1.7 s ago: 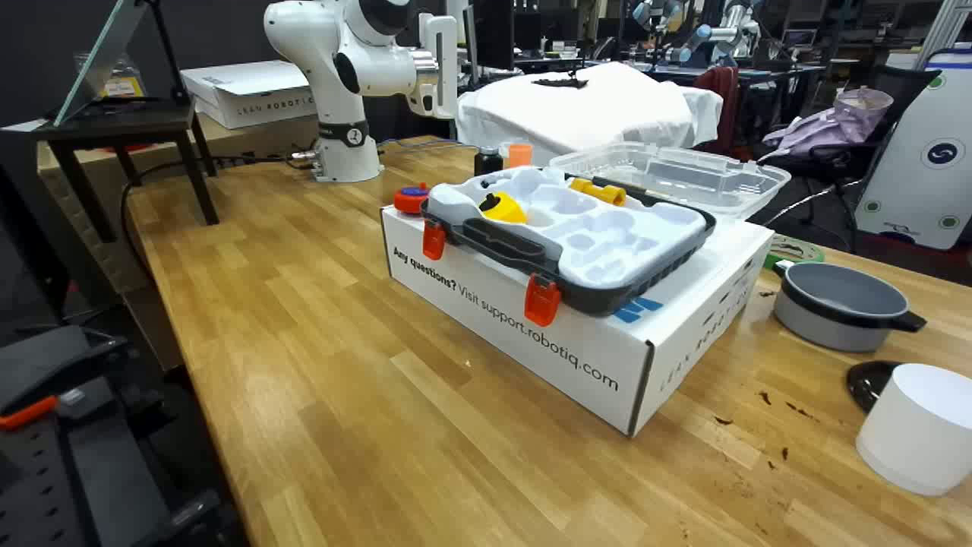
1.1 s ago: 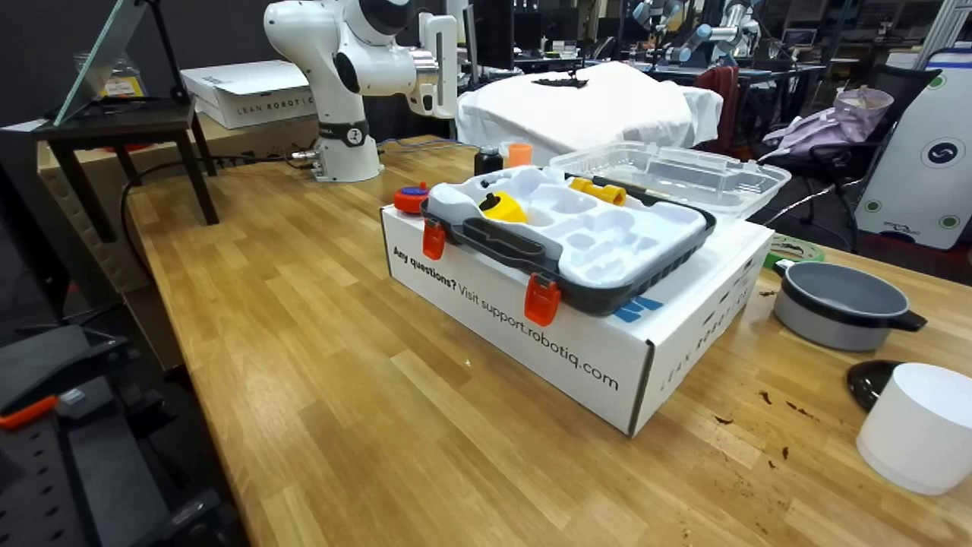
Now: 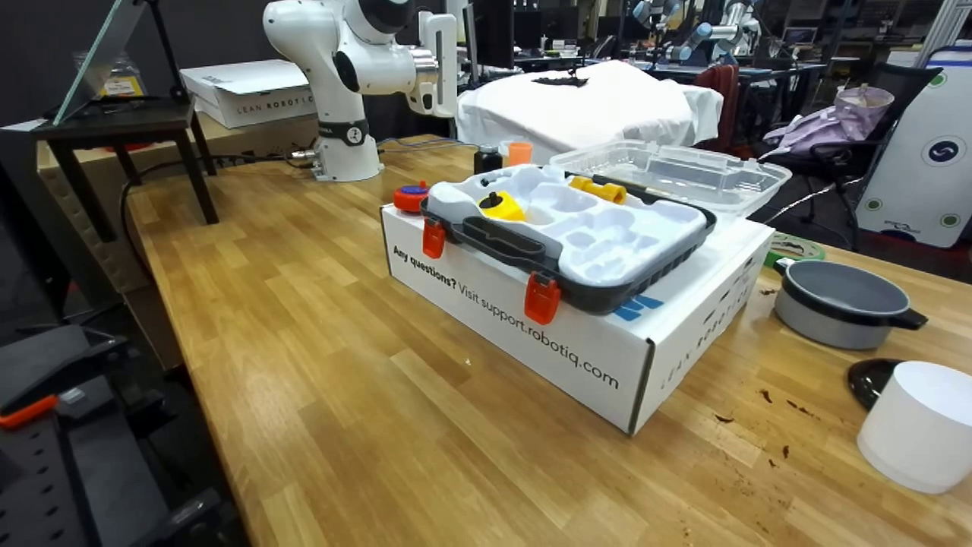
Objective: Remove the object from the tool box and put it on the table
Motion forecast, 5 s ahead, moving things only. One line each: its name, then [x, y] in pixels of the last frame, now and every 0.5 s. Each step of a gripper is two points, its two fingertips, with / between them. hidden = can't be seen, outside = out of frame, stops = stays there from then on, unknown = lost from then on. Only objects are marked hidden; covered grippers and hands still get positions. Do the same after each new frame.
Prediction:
gripper: outside outside outside/[391, 2] outside/[443, 19] outside/[444, 18] outside/[459, 12] [507, 12]/[502, 21] [513, 18]/[510, 26] [512, 26]/[512, 32] [528, 59]/[552, 60] [538, 66]/[571, 66]

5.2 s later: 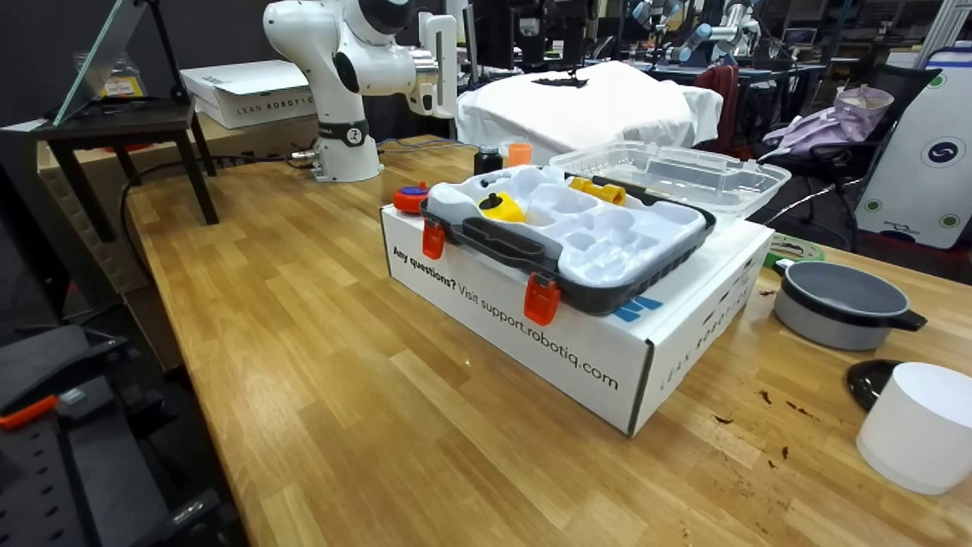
gripper: [538, 66]/[571, 66] [530, 87]/[565, 86] [552, 113]/[590, 110] [568, 127]/[608, 123] [562, 131]/[602, 127] [558, 158]/[600, 155] [557, 171]/[599, 168] [563, 182]/[605, 178] [567, 185]/[608, 182] stops

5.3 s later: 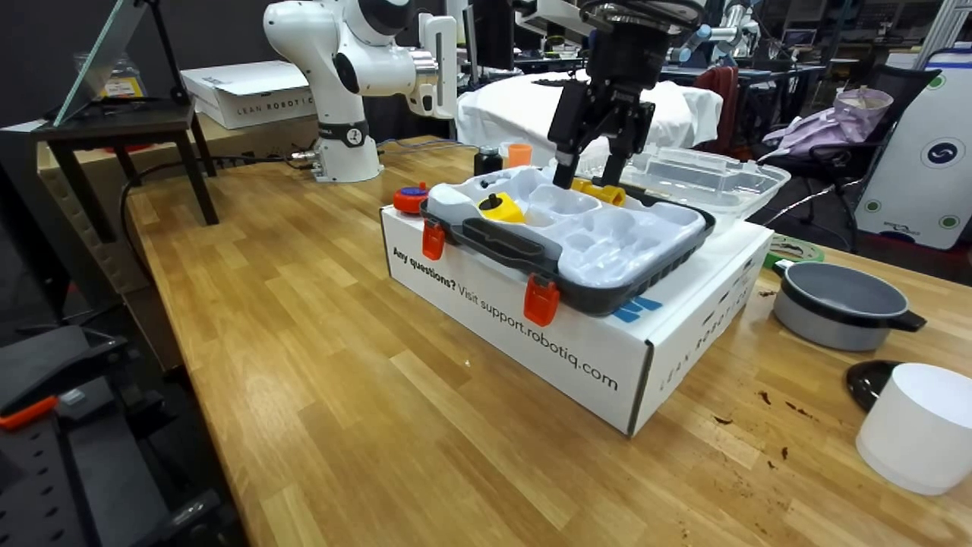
yellow toy bolt: [597, 191] [597, 191] [594, 192] [586, 195] [586, 190] [590, 169] [574, 146] [523, 127] [471, 109] [399, 100] [332, 110]
gripper: [565, 189]/[607, 188] [563, 190]/[605, 190] [565, 194]/[597, 194] [576, 200]/[586, 200] [580, 197]/[587, 196] [587, 172]/[595, 171] [579, 139]/[586, 139] [545, 108]/[551, 108] [489, 98]/[493, 99] [399, 97]/[404, 98] [311, 117]/[318, 117]

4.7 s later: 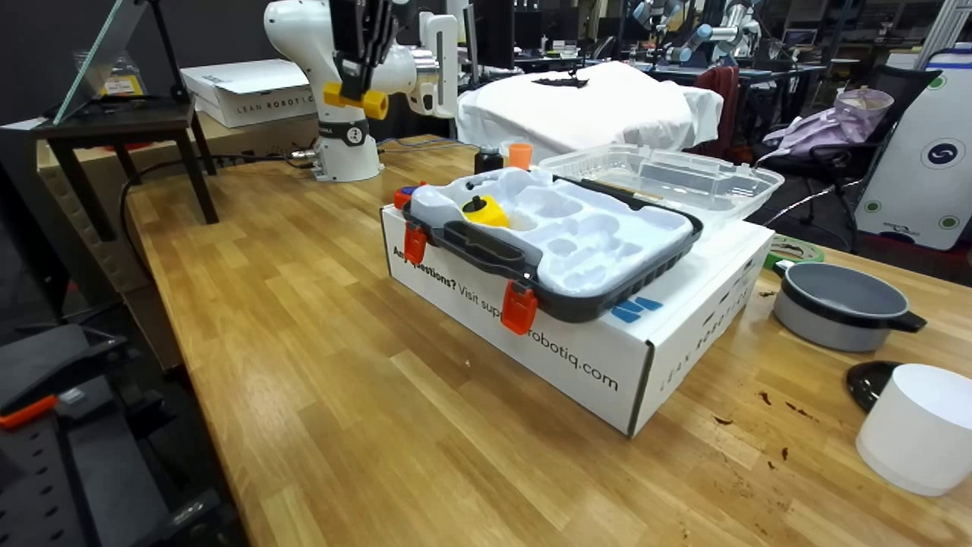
yellow toy bolt: [355, 100] [311, 119] [307, 121] [300, 125] [282, 134] [278, 137] [298, 146] [315, 171] [322, 193] [327, 210] [333, 228]
gripper: [353, 100]/[358, 100] [308, 119]/[315, 119] [309, 119]/[315, 119] [296, 126]/[301, 125] [279, 136]/[282, 135] [279, 136]/[282, 135] [300, 142]/[302, 141] [318, 176]/[320, 174] [318, 201]/[321, 199] [325, 226]/[328, 224] [334, 230]/[336, 228]

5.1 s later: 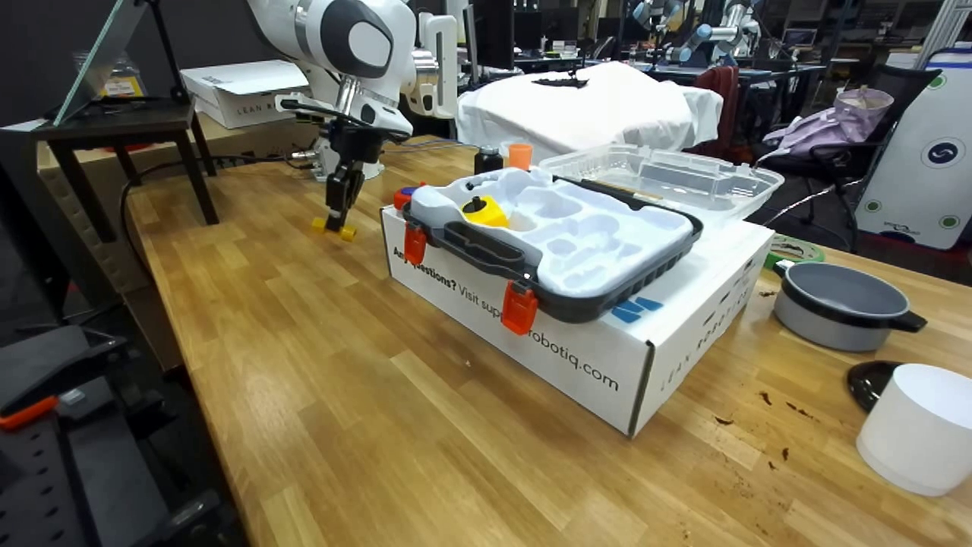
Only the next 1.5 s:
gripper: [335, 230]/[337, 228] [336, 234]/[342, 230] [336, 220]/[352, 213] [270, 167]/[303, 163]

